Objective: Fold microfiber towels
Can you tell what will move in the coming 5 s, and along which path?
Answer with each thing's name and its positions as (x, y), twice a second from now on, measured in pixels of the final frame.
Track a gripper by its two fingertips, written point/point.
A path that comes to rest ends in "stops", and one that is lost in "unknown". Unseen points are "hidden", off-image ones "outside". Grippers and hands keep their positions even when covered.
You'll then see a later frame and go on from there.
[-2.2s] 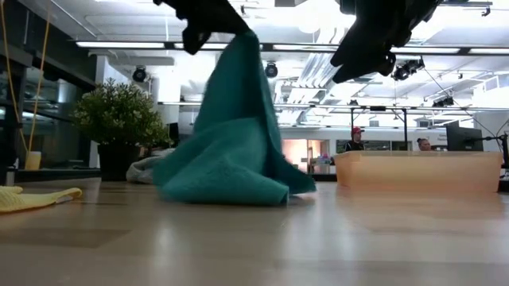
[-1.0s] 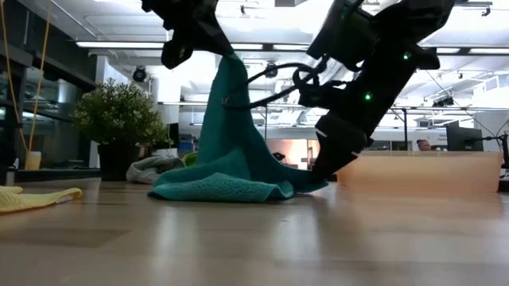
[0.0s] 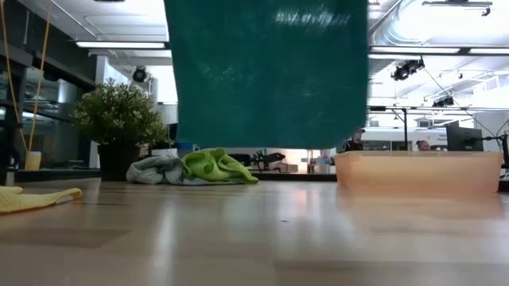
teal microfiber towel: (269, 56) (286, 79) (257, 148) (272, 175) (270, 186) (266, 180) (271, 170) (275, 168) (283, 180) (285, 189) (275, 194)
robot's left gripper: outside outside outside (153, 108)/(153, 108) (179, 135)/(179, 135) (169, 138)/(169, 138) (131, 129)/(131, 129) (119, 119)/(119, 119) (118, 125)/(118, 123) (105, 127)/(101, 113) (121, 136)/(116, 126)
robot's right gripper: outside outside outside (388, 103)/(388, 103) (360, 136)/(360, 136) (360, 135)/(360, 135) (399, 121)/(399, 121) (431, 147)/(431, 147) (425, 145)/(425, 145) (419, 142)/(419, 142) (438, 122)/(428, 137)

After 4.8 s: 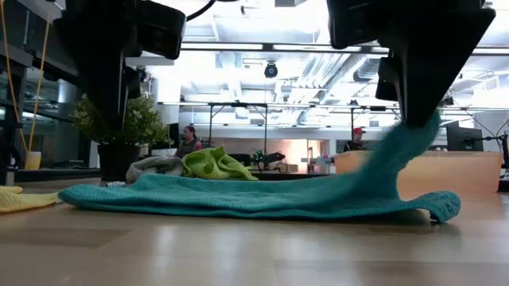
teal microfiber towel: (280, 192) (269, 198) (269, 198) (269, 199) (267, 199) (266, 199) (277, 191) (288, 182) (292, 175) (296, 169) (293, 172)
robot's left gripper: (118, 131)/(114, 118) (150, 134)/(141, 127) (175, 155)/(167, 151) (164, 192)/(155, 191) (159, 193)/(158, 193) (158, 193)/(157, 193) (179, 184)/(179, 184) (185, 154)/(185, 154) (177, 141)/(177, 141) (173, 143)/(173, 143) (164, 148)/(162, 148)
robot's right gripper: (417, 129)/(415, 133) outside/(488, 149) outside outside/(504, 144) (383, 143)/(383, 151) (387, 200)/(383, 204) (385, 191)/(385, 191) (380, 153)/(380, 153) (400, 148)/(400, 148) (409, 160)/(409, 160) (408, 158)/(406, 162)

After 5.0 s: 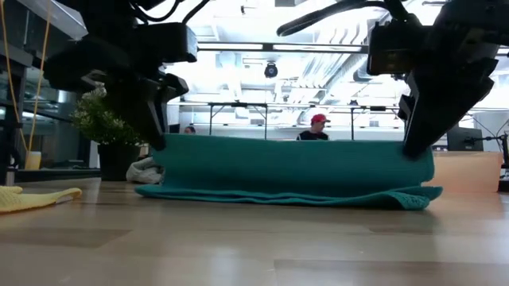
teal microfiber towel: (293, 172) (289, 190) (289, 190) (289, 190) (288, 190) (279, 189) (266, 190) (266, 190) (266, 190) (267, 190) (345, 190)
robot's left gripper: (164, 148)/(162, 148) (139, 151)/(120, 150) (174, 152)/(162, 150) (159, 163)/(150, 161) (192, 169)/(191, 169) (151, 189)/(151, 189) (132, 193)/(132, 193) (77, 176)/(77, 176) (90, 197)/(90, 197) (128, 200)/(128, 200) (135, 196)/(135, 196)
robot's right gripper: (408, 158)/(406, 162) (428, 147)/(416, 158) (452, 152)/(449, 170) (391, 134)/(404, 160) (380, 132)/(393, 157) (383, 129)/(396, 156) (394, 156)/(419, 179) (386, 178)/(412, 199) (382, 185)/(411, 207) (377, 189)/(389, 198) (433, 200)/(434, 200)

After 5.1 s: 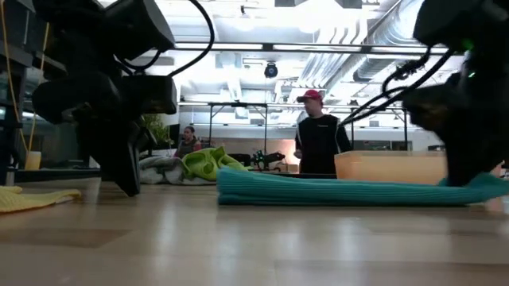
teal microfiber towel: (364, 190) (385, 177) (373, 167) (352, 172) (330, 173) (318, 181) (318, 181) (318, 181) (321, 184) (326, 184) (346, 141)
robot's left gripper: (135, 195)/(135, 195) (205, 184)/(205, 184) (257, 191)/(257, 191) (249, 196)/(249, 196) (251, 196)/(251, 196) (248, 194)/(248, 194) (229, 155)/(229, 155) outside outside outside outside
robot's right gripper: (457, 195)/(457, 195) (463, 145)/(463, 145) (398, 100)/(398, 100) (327, 122)/(327, 122) (281, 140)/(281, 141) (266, 102)/(287, 134) (348, 81)/(357, 109) (329, 126)/(327, 143) (337, 188)/(328, 193) (356, 218)/(351, 217) (361, 137)/(361, 137)

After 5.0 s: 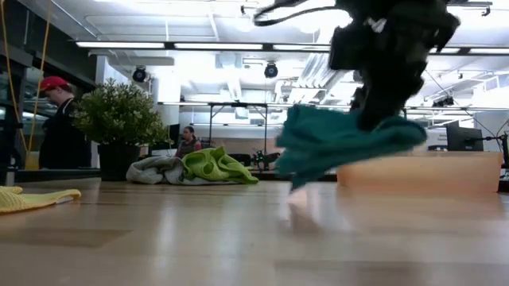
teal microfiber towel: (346, 141) (385, 104) (400, 140) (385, 160) (391, 171) (395, 174) stops
robot's left gripper: outside outside outside outside outside outside outside outside (194, 10)/(194, 10) (110, 94)/(94, 85) (102, 165)/(85, 161)
robot's right gripper: (361, 137)/(361, 137) (394, 100)/(394, 100) (406, 134)/(406, 134) (396, 159)/(396, 159) (394, 169)/(392, 169) (388, 145)/(384, 144) (351, 79)/(354, 90) (328, 12)/(328, 35) outside/(319, 22) (319, 2)/(318, 29) (319, 9)/(319, 35)

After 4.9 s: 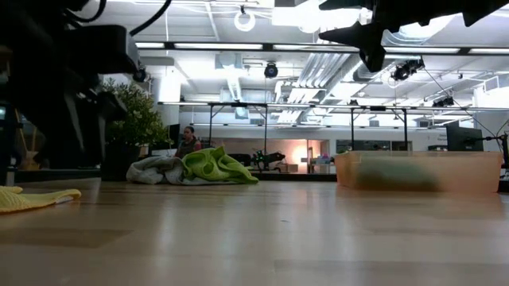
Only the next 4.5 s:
yellow microfiber towel: (16, 199) (17, 199) (32, 192) (146, 160) (216, 149) (213, 156) (204, 163) (199, 167) (204, 157) (226, 110)
robot's left gripper: (99, 163)/(81, 157) (93, 190)/(68, 192) (87, 196)/(83, 196) (227, 89)/(227, 89) (206, 43)/(206, 43) (125, 125)/(125, 125) (141, 119)/(141, 119) (142, 119)/(142, 119) (132, 110)/(132, 110) (170, 26)/(170, 26)
robot's right gripper: (319, 9)/(319, 35) (320, 13)/(320, 38) (320, 14)/(320, 39) (320, 13)/(320, 39) (322, 10)/(321, 36) (317, 70)/(319, 92) (263, 125)/(269, 136) (251, 154)/(260, 154) (261, 130)/(261, 130) (317, 17)/(317, 17)

